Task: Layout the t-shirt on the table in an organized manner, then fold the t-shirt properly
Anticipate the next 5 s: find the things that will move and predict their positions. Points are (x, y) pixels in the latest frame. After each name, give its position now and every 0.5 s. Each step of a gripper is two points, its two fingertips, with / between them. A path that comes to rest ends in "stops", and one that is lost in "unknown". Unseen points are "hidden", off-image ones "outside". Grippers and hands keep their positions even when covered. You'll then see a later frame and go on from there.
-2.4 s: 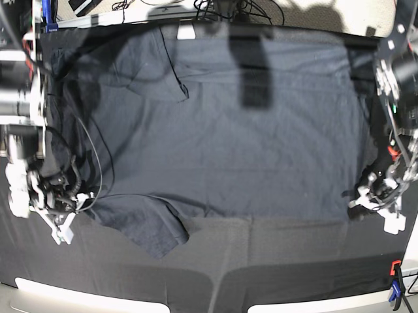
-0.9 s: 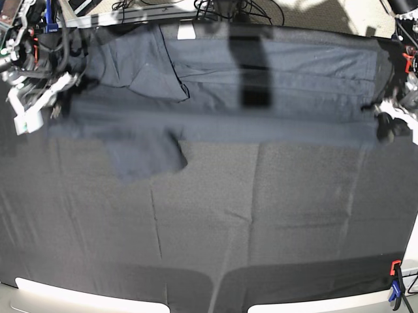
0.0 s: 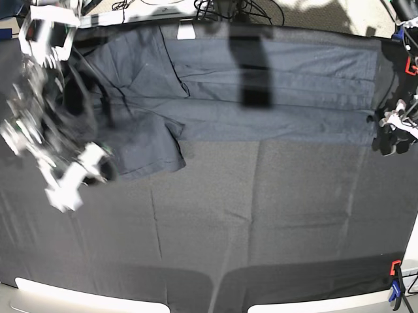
robot's right gripper: (111, 179)/(97, 183) (117, 173)/(104, 175) (117, 162)/(117, 162) (124, 158)/(124, 158) (148, 92)/(148, 93) (162, 83)/(161, 84) (171, 67)/(162, 75) (170, 120)/(160, 130) (149, 134)/(138, 142) (137, 137)/(119, 145) (151, 135)/(145, 137)

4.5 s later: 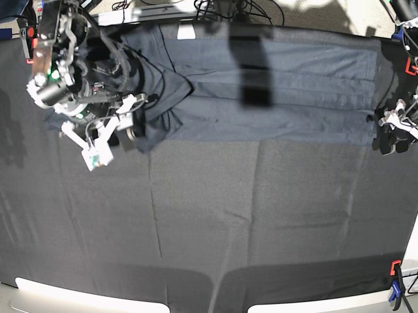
dark blue-gray t-shirt: (210, 90) (210, 90) (211, 90) (211, 90) (211, 90) (211, 89) (211, 89) (211, 89) (212, 89) (213, 89) (219, 89)
robot's left gripper: (397, 154)/(384, 154) (397, 154)/(384, 154) (397, 154)/(384, 154) (396, 153)/(384, 154) (396, 153)/(384, 154) (396, 153)/(384, 154) (392, 141)/(379, 141) (383, 126)/(371, 126) (369, 113)/(359, 115) (357, 104)/(349, 106) (363, 113)/(362, 113)
robot's right gripper: (137, 137)/(119, 145) (151, 135)/(145, 137) (196, 145)/(189, 149) (237, 129)/(224, 140) (201, 143)/(187, 153) (231, 100)/(219, 112) (197, 137)/(183, 148) (115, 163)/(99, 168) stops

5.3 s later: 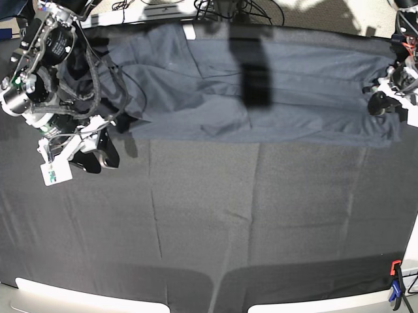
dark blue-gray t-shirt: (226, 90) (223, 90) (210, 90) (198, 90) (190, 90) (190, 90) (190, 90) (190, 90) (190, 90) (189, 91) (224, 92)
robot's left gripper: (376, 115)/(375, 115) (357, 122)/(356, 122) (264, 113)/(263, 113) (220, 126)/(199, 114) (259, 110)/(239, 96) (256, 74)/(236, 58) (268, 98)/(248, 83) (268, 99)/(247, 84) (268, 99)/(247, 84) (280, 106)/(259, 92) (367, 123)/(345, 118)
robot's right gripper: (113, 166)/(98, 171) (113, 166)/(98, 171) (113, 166)/(98, 172) (113, 166)/(98, 171) (99, 165)/(84, 171) (101, 157)/(86, 163) (65, 112)/(52, 115) (71, 90)/(61, 90) (76, 93)/(76, 93) (84, 119)/(83, 119) (232, 136)/(232, 137)

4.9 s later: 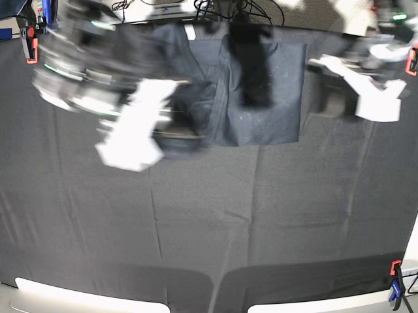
dark blue-gray t-shirt: (220, 91) (238, 96) (238, 96) (238, 96) (238, 96) (238, 96) (238, 96) (247, 91) (253, 88) stops
robot's left gripper: (354, 123)/(332, 117) (389, 121)/(368, 117) (389, 121)/(367, 117) (366, 120)/(346, 114) (316, 103)/(297, 93) (305, 90)/(288, 84) (281, 80)/(274, 77) (279, 64)/(279, 63) (320, 65)/(319, 65) (352, 78)/(337, 74) (326, 60)/(318, 57)
robot's right gripper: (203, 136)/(202, 137) (299, 129)/(298, 130) (348, 100)/(338, 115) (285, 164)/(272, 177) (166, 188)/(152, 195) (149, 193)/(135, 198) (149, 193)/(135, 198) (150, 193)/(136, 198) (169, 188)/(156, 195) (198, 186)/(188, 194) (233, 147)/(232, 148)

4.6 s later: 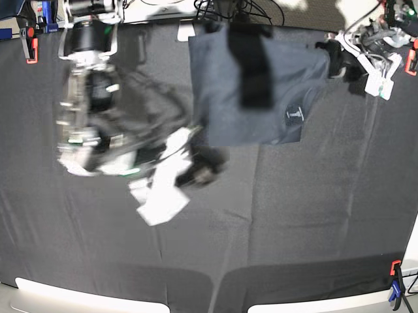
dark blue-gray t-shirt: (253, 88) (251, 90) (248, 92) (246, 122) (251, 113) (251, 113) (251, 113) (242, 125) (242, 124) (245, 119) (245, 116)
robot's left gripper: (348, 81)/(333, 77) (317, 53)/(312, 51) (297, 70)/(294, 70) (301, 131)/(299, 130) (302, 158)/(300, 157) (324, 168)/(319, 167) (321, 157)/(316, 157) (321, 157)/(316, 157) (319, 157)/(314, 157) (317, 147)/(311, 144) (296, 88)/(290, 86)
robot's right gripper: (213, 179)/(206, 185) (230, 142)/(230, 143) (224, 140)/(224, 141) (201, 139)/(200, 139) (216, 95)/(215, 95) (210, 150)/(195, 163) (226, 163)/(210, 172) (215, 169)/(215, 169) (220, 188)/(210, 195) (227, 186)/(217, 193) (221, 151)/(213, 156)

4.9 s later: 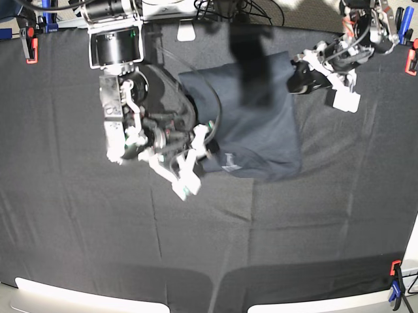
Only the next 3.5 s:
robot's left gripper: (295, 92)/(289, 90) (303, 82)/(298, 81) (340, 82)/(340, 82) (364, 24)/(364, 24) outside outside outside outside
robot's right gripper: (220, 153)/(212, 159) (217, 154)/(208, 160) (146, 135)/(144, 136) (103, 34)/(103, 34) outside outside outside outside

